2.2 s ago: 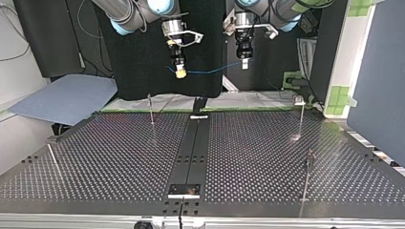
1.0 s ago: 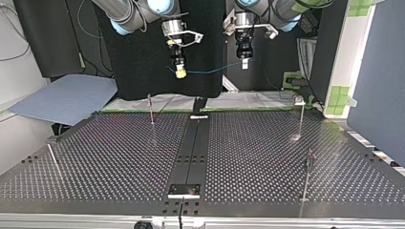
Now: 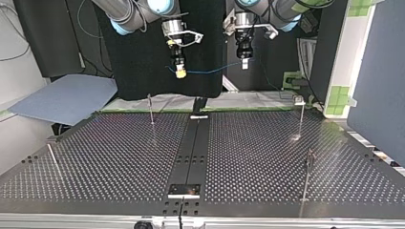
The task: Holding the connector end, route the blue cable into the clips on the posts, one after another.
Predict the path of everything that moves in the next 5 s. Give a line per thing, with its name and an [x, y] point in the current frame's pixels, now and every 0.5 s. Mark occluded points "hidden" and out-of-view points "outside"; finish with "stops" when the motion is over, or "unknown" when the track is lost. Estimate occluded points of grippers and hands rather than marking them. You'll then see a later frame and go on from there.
blue cable: [225, 66] [225, 66] [225, 66] [225, 66] [225, 66] [226, 66] [227, 63] [227, 61] [228, 59] [229, 62] [235, 67]
robot's left gripper: [244, 66] [244, 66] [244, 66] [244, 66] [244, 66] [244, 66] [244, 66] [242, 60] [243, 57] [244, 61] [252, 66]
robot's right gripper: [181, 73] [181, 73] [181, 73] [181, 73] [181, 73] [184, 71] [185, 67] [185, 67] [185, 67] [184, 69] [187, 80]

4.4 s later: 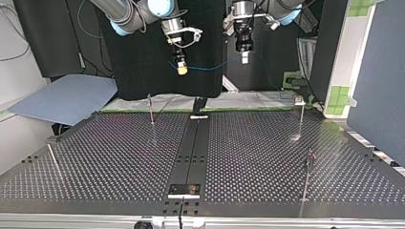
blue cable: [228, 61] [234, 66] [240, 73] [244, 86] [258, 102] [266, 113] [274, 126] [280, 132] [284, 133] [289, 134] [297, 139]
robot's left gripper: [244, 60] [251, 66] [259, 68] [269, 85] [291, 105] [305, 121] [322, 138] [325, 141] [325, 140] [334, 145] [351, 155]
robot's right gripper: [183, 69] [186, 77] [189, 91] [188, 105] [202, 107] [214, 113] [215, 126] [227, 133] [229, 140] [241, 133] [250, 138]

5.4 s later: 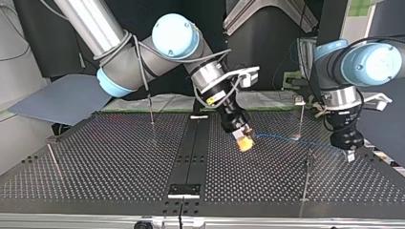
blue cable: [297, 140] [295, 143] [292, 145] [291, 147] [289, 150] [287, 156] stops
robot's left gripper: [350, 157] [347, 165] [343, 168] [339, 176] [342, 177] [349, 181] [344, 182] [339, 182] [338, 179] [333, 166] [321, 145]
robot's right gripper: [247, 139] [245, 140] [241, 141] [240, 145] [232, 150] [225, 151] [228, 158] [229, 162] stops

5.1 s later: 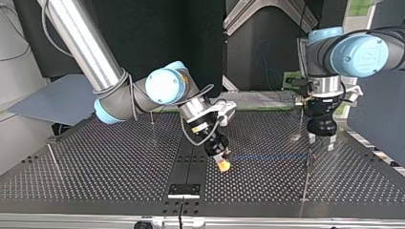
robot's left gripper: [321, 143] [322, 133] [313, 131] [313, 133] [313, 133] [311, 133] [311, 133] [307, 132] [292, 131] [286, 134] [287, 148]

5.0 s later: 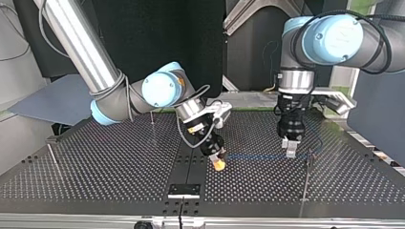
blue cable: [289, 156] [289, 156] [289, 157] [289, 158] [289, 158] [289, 158] [290, 156] [291, 153] [292, 150] [292, 147] [289, 143]
robot's left gripper: [287, 148] [283, 155] [285, 167] [282, 166] [282, 166] [283, 166] [273, 161] [259, 142] [251, 136] [238, 126] [219, 114]
robot's right gripper: [222, 160] [222, 159] [221, 159] [221, 160] [221, 160] [220, 160] [219, 150] [216, 145] [208, 129] [196, 119] [189, 112]

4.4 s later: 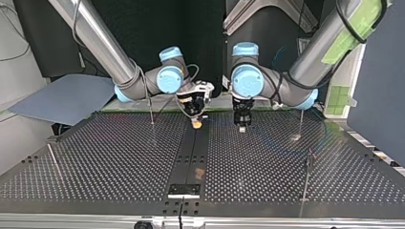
blue cable: [292, 148] [289, 144] [287, 140] [283, 138] [278, 137] [274, 137] [270, 137] [265, 138] [264, 130] [258, 120] [256, 121]
robot's left gripper: [241, 129] [223, 117] [216, 103] [209, 93] [205, 88] [199, 79] [193, 76] [192, 78] [188, 74] [183, 68] [177, 67]
robot's right gripper: [198, 120] [190, 113] [185, 106] [181, 92] [175, 84] [169, 83] [164, 80] [159, 74] [148, 75] [137, 80] [136, 79]

